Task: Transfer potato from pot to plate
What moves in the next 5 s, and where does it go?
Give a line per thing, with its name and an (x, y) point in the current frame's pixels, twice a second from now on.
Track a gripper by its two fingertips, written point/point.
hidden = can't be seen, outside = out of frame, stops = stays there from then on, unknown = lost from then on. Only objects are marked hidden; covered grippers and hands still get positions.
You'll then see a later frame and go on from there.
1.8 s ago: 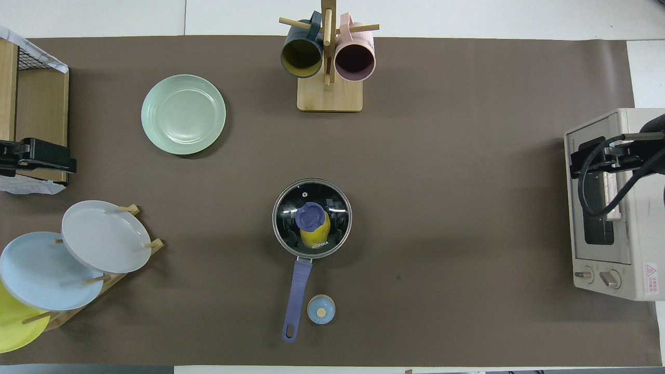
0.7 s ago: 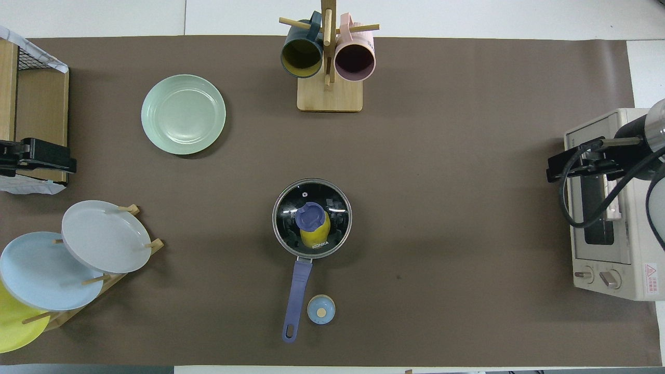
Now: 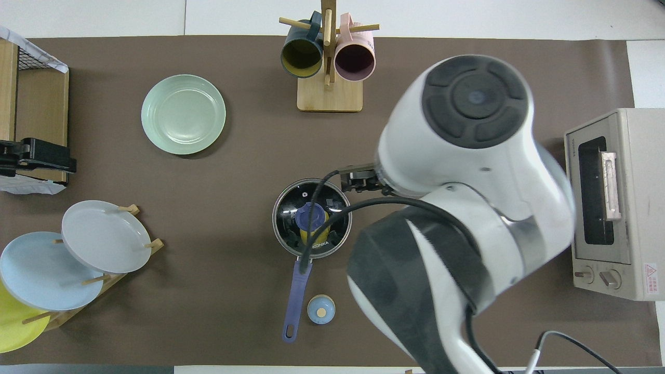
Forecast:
glass lid with blue knob: (312, 217) (312, 217) (312, 217) (312, 217) (312, 217) (313, 217) (324, 208) (387, 168) (468, 162) (497, 174) (499, 185)
robot's left gripper: (69, 165)/(11, 169) (69, 165)/(11, 169) (69, 165)/(11, 169) (69, 165)/(11, 169) (69, 165)/(11, 169) (73, 165)/(15, 168) (91, 159)/(33, 160) (162, 162)/(106, 164) (280, 185)/(235, 190) (312, 195)/(270, 201) (327, 215)/(289, 223)
robot's right gripper: (416, 180)/(363, 186) (323, 200)/(276, 204) (323, 202)/(282, 210) (327, 204)/(286, 211) (328, 208)/(291, 214) (325, 210)/(297, 215) (330, 203)/(302, 207) (408, 150)/(378, 159) (496, 145)/(471, 157) (519, 159)/(496, 172) (516, 174)/(492, 187)

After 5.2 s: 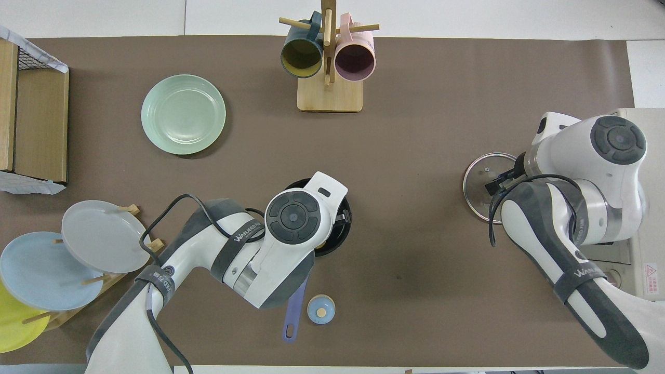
yellow potato: hidden hidden hidden hidden (285, 205) (226, 165) (172, 123) (176, 121) (181, 123) stops
robot's left gripper: (333, 219)/(296, 228) (338, 223)/(302, 232) (335, 223)/(310, 229) (333, 222)/(308, 227) (307, 203)/(280, 210) (245, 156)/(214, 164) (179, 114)/(151, 121) (184, 114)/(159, 119) (191, 120)/(161, 124) (147, 101)/(103, 109) (58, 151)/outside
robot's right gripper: (522, 169)/(492, 185) (576, 155)/(529, 170) (619, 164)/(563, 177) (614, 167)/(558, 175) (619, 176)/(560, 185) (627, 177)/(568, 184) (630, 175)/(571, 182) (630, 174)/(572, 180) (626, 171)/(568, 177) stops

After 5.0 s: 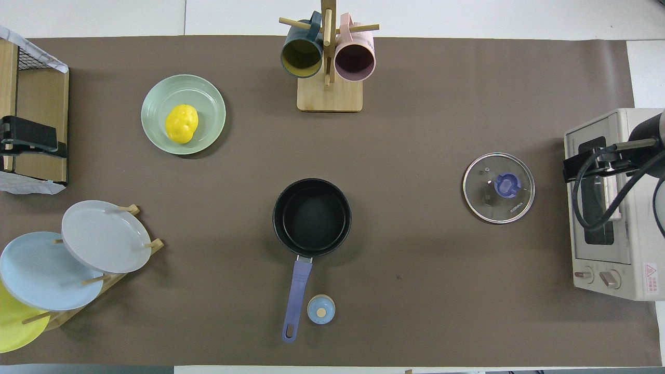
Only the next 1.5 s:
robot's left gripper: (59, 149)/outside (76, 194)/(19, 201) (62, 175)/(1, 181) (65, 175)/(5, 180)

